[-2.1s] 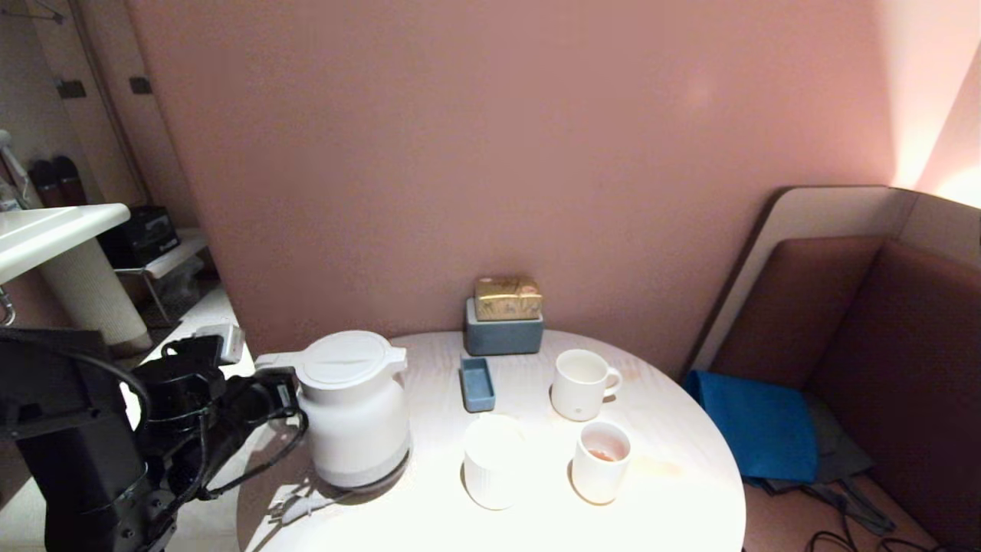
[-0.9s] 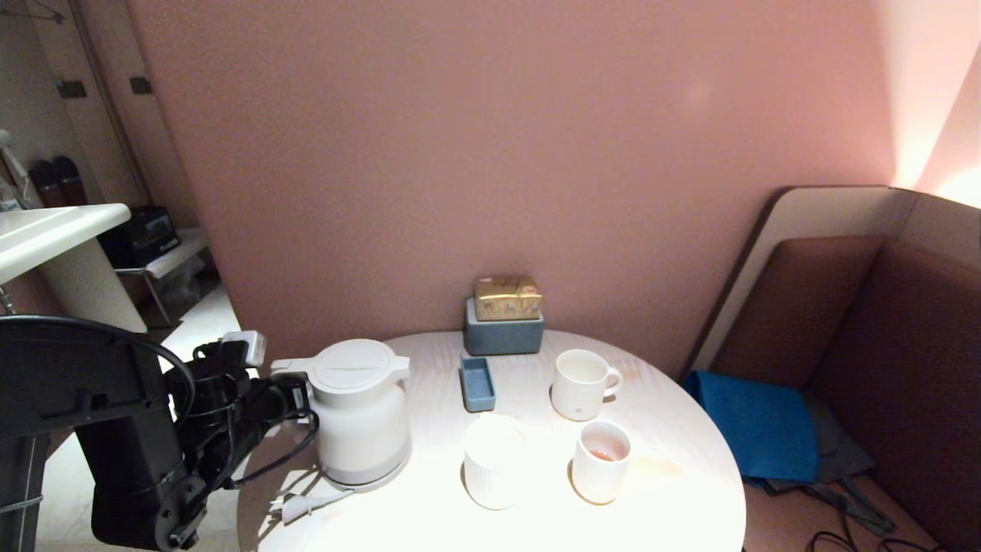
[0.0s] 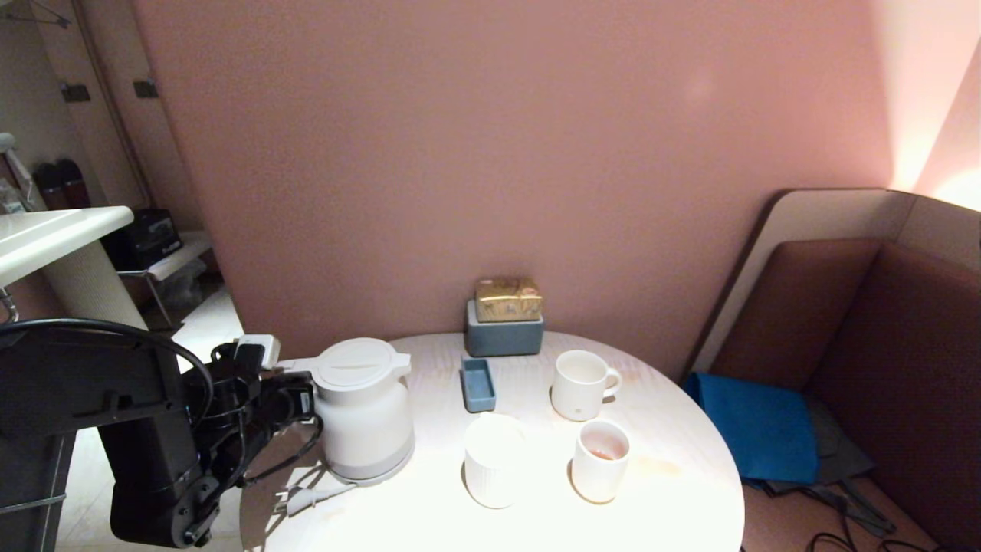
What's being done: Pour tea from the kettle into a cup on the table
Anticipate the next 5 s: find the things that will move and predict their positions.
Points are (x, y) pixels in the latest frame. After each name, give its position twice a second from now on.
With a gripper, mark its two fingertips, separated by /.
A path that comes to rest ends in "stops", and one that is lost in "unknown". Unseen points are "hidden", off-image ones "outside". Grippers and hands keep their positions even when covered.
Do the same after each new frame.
robot's left gripper: (295, 371)/(307, 371) (279, 370)/(318, 371) (265, 385)/(320, 386) (248, 404)/(311, 402) (187, 404)/(266, 400) (93, 395)/(199, 397) outside/(125, 487) outside outside outside outside

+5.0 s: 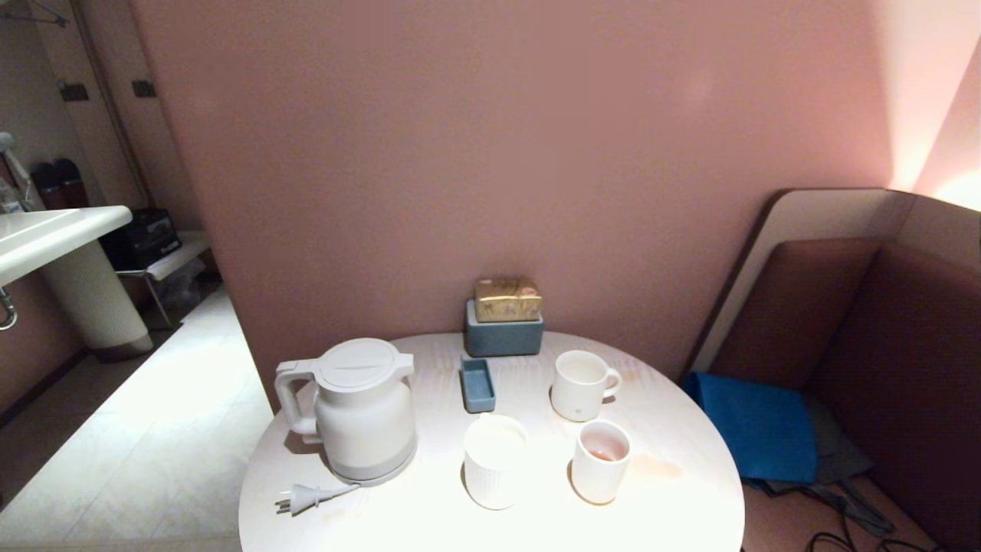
robot's right gripper: outside outside outside outside outside (816, 410)/(818, 409) (715, 453)/(716, 451) (681, 490)/(682, 489) (670, 505)/(670, 503) (645, 513)/(646, 511) (632, 522)/(644, 492)

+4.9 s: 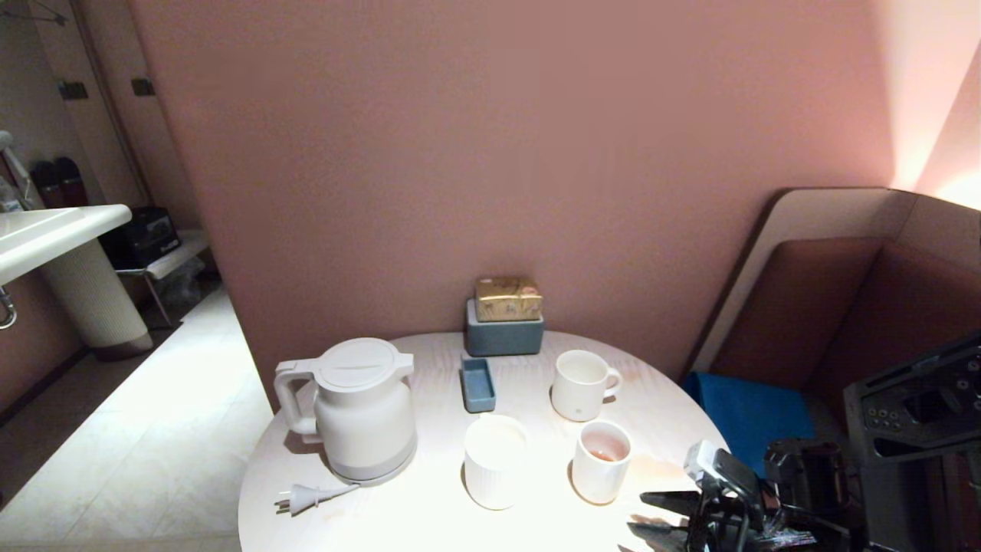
small white cup: (601, 462) (601, 462) (601, 462) (601, 462) (601, 462) (598, 463) (599, 457) (601, 441) (594, 414) (579, 401) (567, 400)
robot's right gripper: (634, 520)/(643, 494) (620, 501)/(643, 459) (599, 499)/(627, 452) (577, 486)/(609, 439) (570, 482)/(603, 436) (574, 473)/(598, 441) (571, 473)/(596, 440) (581, 451)/(608, 421) (568, 414)/(600, 386) (549, 409)/(582, 378) (537, 412)/(570, 377)

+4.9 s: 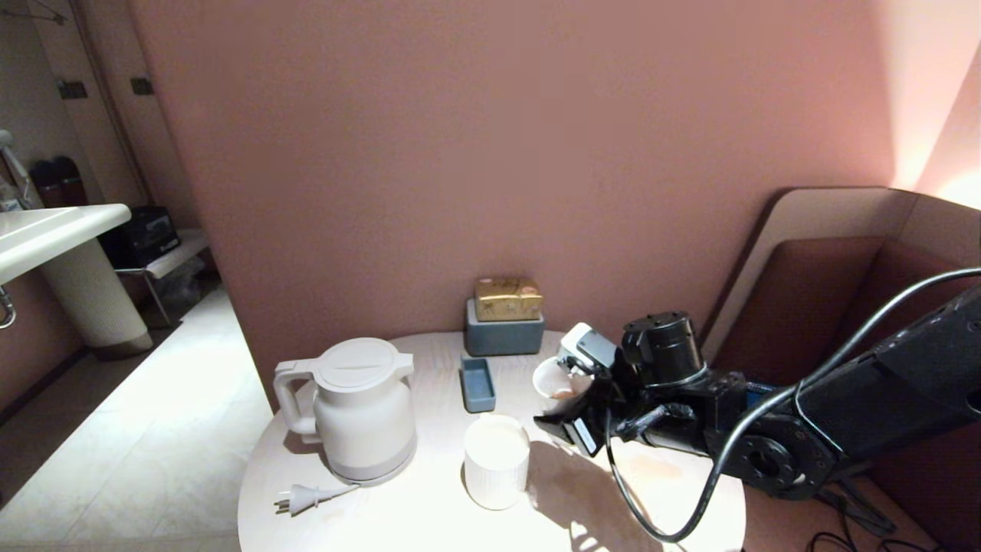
small white cup: (569, 399) (554, 410) (552, 415) (554, 421) (555, 418) (549, 414) (544, 413) (544, 421) (549, 425) stops
robot's right gripper: (539, 410)/(572, 376) (530, 426)/(562, 387) (529, 433)/(559, 392) (534, 436)/(562, 394) (540, 437)/(564, 390) (532, 421)/(555, 373) (526, 432)/(546, 381) (531, 438)/(548, 386) (546, 448)/(558, 393) (553, 447)/(564, 392) (553, 440)/(562, 385)

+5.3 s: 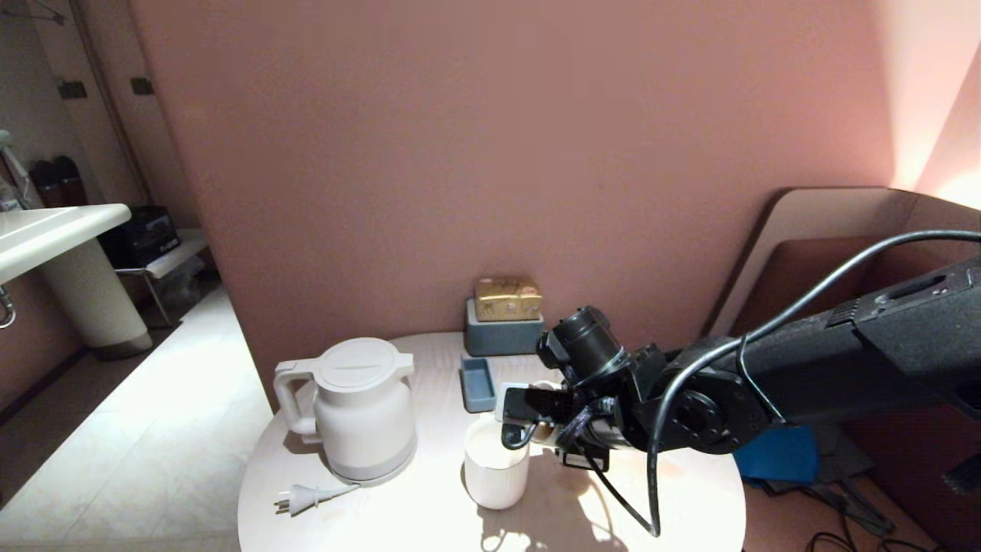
small white cup: (553, 419) (542, 419) (532, 421) (529, 423) (527, 420) (525, 418) (523, 414) (521, 411) (520, 410) stops
robot's right gripper: (556, 438)/(563, 383) (546, 437)/(551, 383) (539, 438)/(543, 384) (541, 442)/(543, 388) (543, 437)/(544, 384) (541, 431)/(540, 379) (547, 431)/(543, 380) (543, 421)/(536, 370) (546, 420)/(533, 370) stops

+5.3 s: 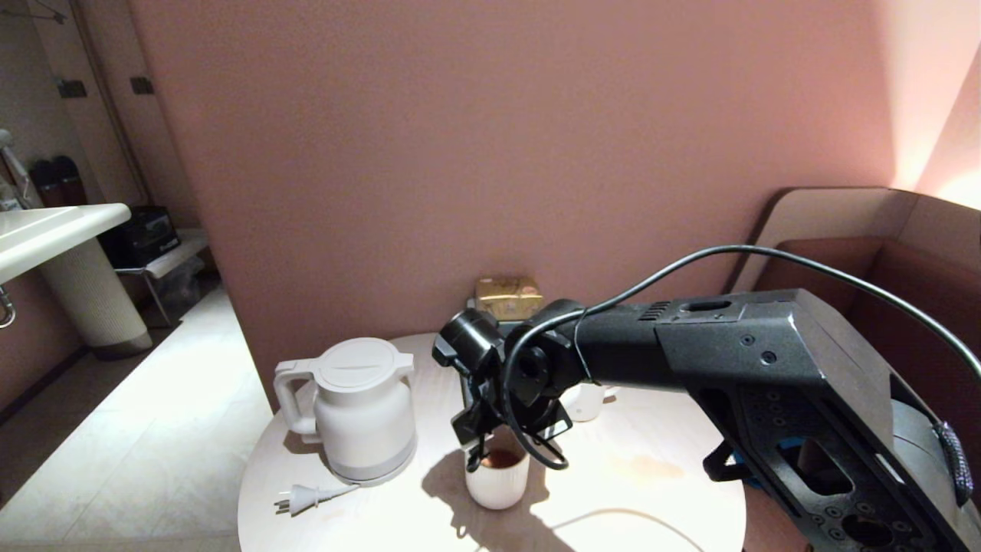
small white cup: (513, 403) (513, 403) (512, 401) (523, 397) (553, 393) (579, 393) (605, 400) (634, 409) (640, 437) (629, 459) (616, 462)
robot's right gripper: (548, 414)/(526, 368) (547, 414)/(526, 368) (546, 411)/(525, 365) (546, 409)/(534, 360) (566, 410)/(568, 359) (581, 416)/(606, 370) (584, 400)/(625, 373) (605, 405)/(650, 392) (617, 437)/(660, 427) (603, 456)/(645, 443) (593, 457)/(634, 443)

